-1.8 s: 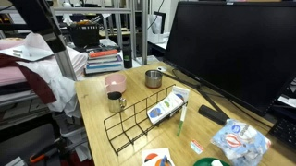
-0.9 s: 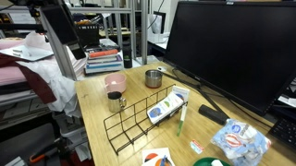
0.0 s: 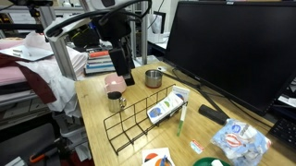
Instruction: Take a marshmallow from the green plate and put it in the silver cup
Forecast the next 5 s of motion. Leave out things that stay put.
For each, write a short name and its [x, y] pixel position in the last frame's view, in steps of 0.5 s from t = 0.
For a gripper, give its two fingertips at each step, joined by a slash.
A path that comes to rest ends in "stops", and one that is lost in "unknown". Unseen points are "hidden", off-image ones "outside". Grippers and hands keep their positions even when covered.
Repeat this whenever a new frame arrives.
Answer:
gripper: [131, 84]/[132, 69] [131, 84]/[132, 69] [142, 105]/[143, 87] [160, 121]/[165, 102] [161, 121]/[166, 101] [163, 129]/[171, 109] [187, 161]/[203, 142] outside/[214, 152] outside/[217, 158] outside outside

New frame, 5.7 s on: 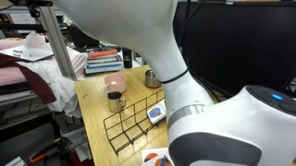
gripper: outside outside outside outside outside outside outside outside [189, 148]/[193, 145] [171, 127]/[173, 123] [158, 110]/[160, 107]

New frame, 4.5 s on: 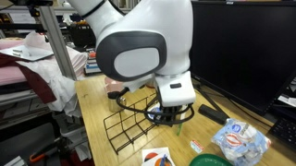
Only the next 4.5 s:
white marshmallow: hidden hidden hidden [136, 88] [126, 89] [118, 88] [115, 91] [113, 93] hidden hidden
gripper: [170, 125]/[172, 122] [158, 110]/[160, 107] [158, 111]/[159, 107] [144, 92]/[145, 89] [131, 90]/[132, 87] [123, 87]/[123, 85] [119, 91]/[120, 89] [118, 93]/[118, 91] [121, 95]/[121, 91] [123, 95]/[123, 84]

